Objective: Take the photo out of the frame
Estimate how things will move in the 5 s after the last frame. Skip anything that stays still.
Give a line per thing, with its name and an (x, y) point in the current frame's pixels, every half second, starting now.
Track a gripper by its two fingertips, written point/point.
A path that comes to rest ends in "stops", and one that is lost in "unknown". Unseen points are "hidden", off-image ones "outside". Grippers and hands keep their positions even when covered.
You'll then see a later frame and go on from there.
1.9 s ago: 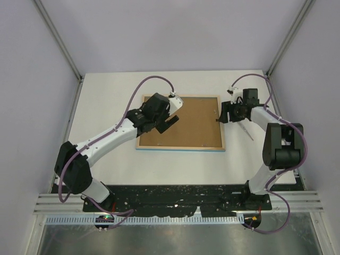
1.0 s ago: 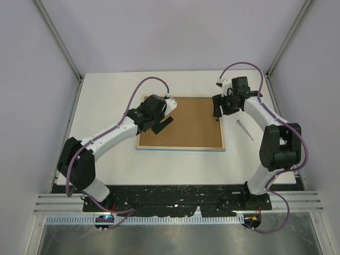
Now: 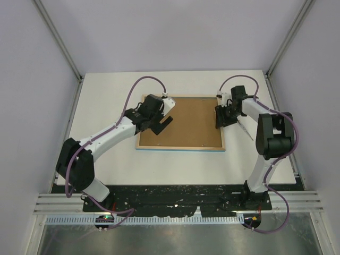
blue picture frame with sunset photo: (181, 123) (180, 123) (180, 122) (176, 123) (174, 123) (174, 123) (174, 123) (173, 124) stops
robot's left gripper: (145, 113)/(159, 126) (149, 116)/(162, 130) (167, 125)/(174, 143) (183, 131)/(184, 150) (192, 140)/(190, 159) (183, 130)/(186, 149) (180, 134)/(183, 153) (182, 136)/(184, 155) (190, 146)/(189, 166) (190, 143)/(190, 161) (186, 138)/(188, 154)
robot's right gripper: (216, 128)/(223, 126) (219, 127)/(222, 127) (218, 126)/(221, 126) (216, 121)/(219, 121) (216, 117)/(216, 117) (212, 128)/(218, 126) (212, 131)/(216, 130) (212, 130)/(214, 129) (212, 122)/(214, 122) stops

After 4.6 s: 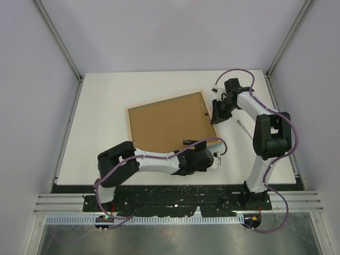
blue picture frame with sunset photo: (171, 125) (171, 125) (173, 123) (169, 121) (160, 121) (158, 122) (158, 122) (157, 122) (151, 125) stops
robot's left gripper: (189, 141)/(190, 159) (186, 138)/(187, 153) (185, 142)/(186, 148) (180, 140)/(181, 144) (172, 136)/(173, 141) (171, 135)/(172, 140) (172, 132)/(173, 138) (171, 130)/(173, 136) (169, 132)/(171, 137) (167, 136)/(169, 141) (167, 137)/(168, 142)
robot's right gripper: (212, 123)/(214, 123) (213, 123)/(215, 122) (215, 123)/(217, 124) (212, 124)/(217, 125) (213, 114)/(222, 114) (215, 114)/(224, 113) (218, 115)/(226, 110) (221, 117)/(229, 110) (219, 128)/(227, 113) (207, 144)/(209, 125) (195, 139)/(195, 122)

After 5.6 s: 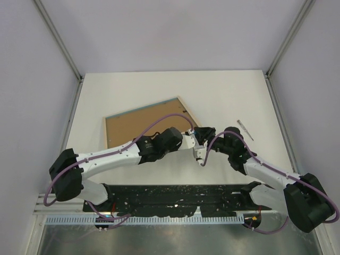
blue picture frame with sunset photo: (149, 126) (149, 126) (149, 126) (149, 124) (149, 124) (150, 122) (152, 119) (155, 116) (156, 111) (143, 111) (137, 109)
robot's left gripper: (166, 137)/(167, 142) (165, 137)/(168, 145) (161, 133)/(166, 149) (156, 134)/(160, 151) (155, 134)/(156, 145) (152, 134)/(153, 139) (153, 131)/(153, 135) (158, 121)/(159, 126) (165, 104)/(168, 108) (150, 100)/(154, 103) (126, 89)/(130, 89)
robot's right gripper: (194, 132)/(194, 128) (194, 133)/(194, 129) (196, 134)/(196, 130) (195, 131)/(195, 126) (195, 131)/(195, 126) (195, 132)/(196, 127) (196, 130)/(196, 124) (201, 113)/(209, 96) (204, 109)/(215, 91) (205, 106)/(217, 89) (205, 105)/(217, 89)

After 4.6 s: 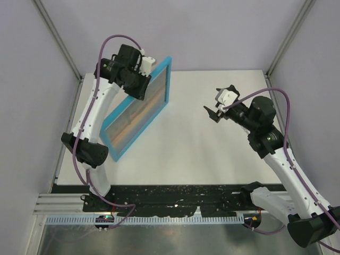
blue picture frame with sunset photo: (138, 112) (136, 107) (152, 118) (156, 124) (158, 128) (171, 129) (177, 131) (176, 131) (175, 131) (172, 130) (170, 128)
robot's left gripper: (140, 96)/(144, 98) (127, 90)/(130, 89) (132, 115)/(135, 112) (131, 127)/(134, 124) (134, 132)/(137, 129) (146, 133)/(149, 130) (151, 134)/(154, 132) (150, 134)/(153, 132) (149, 134)/(152, 131) (146, 133)/(149, 130) (144, 132)/(146, 129)
robot's right gripper: (205, 105)/(216, 89) (205, 106)/(216, 90) (200, 115)/(209, 102) (188, 144)/(191, 128) (183, 154)/(183, 138) (194, 141)/(196, 124) (204, 143)/(211, 127) (196, 151)/(197, 132) (181, 172)/(175, 154) (169, 168)/(165, 154) (173, 163)/(170, 157)

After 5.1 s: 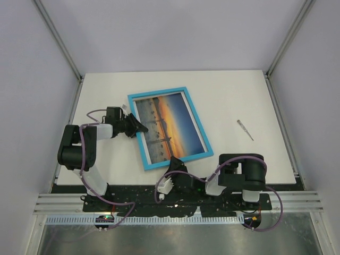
blue picture frame with sunset photo: (169, 127) (167, 127) (173, 128) (179, 125) (181, 123) (182, 125) (182, 125) (182, 125) (182, 125) (182, 126) (184, 128)
robot's left gripper: (143, 132)/(146, 129) (142, 133)/(144, 130) (132, 132)/(138, 125) (129, 117)/(136, 111) (127, 104)/(135, 98) (129, 104)/(138, 97) (136, 99)/(148, 95) (138, 105)/(150, 102) (137, 103)/(150, 101) (138, 111)/(152, 108) (140, 112)/(153, 109)
robot's right gripper: (172, 162)/(171, 157) (173, 158)/(173, 154) (185, 158)/(184, 154) (194, 148)/(193, 145) (198, 149)/(197, 145) (203, 158)/(199, 144) (209, 158)/(211, 140) (215, 163)/(220, 147) (213, 162)/(219, 147) (211, 158)/(218, 143) (220, 159)/(228, 145)

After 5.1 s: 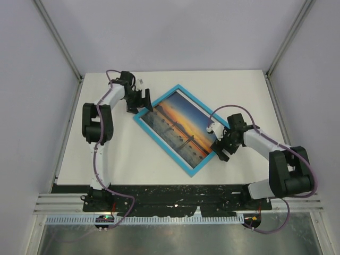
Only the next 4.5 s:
blue picture frame with sunset photo: (184, 128) (179, 124) (181, 122) (185, 121) (186, 121) (186, 121) (186, 121) (189, 122) (193, 121) (198, 120)
robot's left gripper: (140, 114)/(153, 111) (135, 125)/(149, 122) (139, 139)/(153, 137) (144, 140)/(158, 139) (137, 118)/(152, 117) (138, 122)/(153, 122) (140, 123)/(153, 123) (144, 125)/(148, 125) (153, 123)/(157, 124) (158, 122)/(162, 122)
robot's right gripper: (221, 159)/(229, 146) (222, 144)/(231, 133) (226, 126)/(236, 115) (229, 121)/(240, 111) (225, 105)/(237, 99) (219, 110)/(230, 106) (214, 114)/(222, 111) (219, 113)/(224, 112) (228, 114)/(233, 113) (233, 114)/(238, 113)

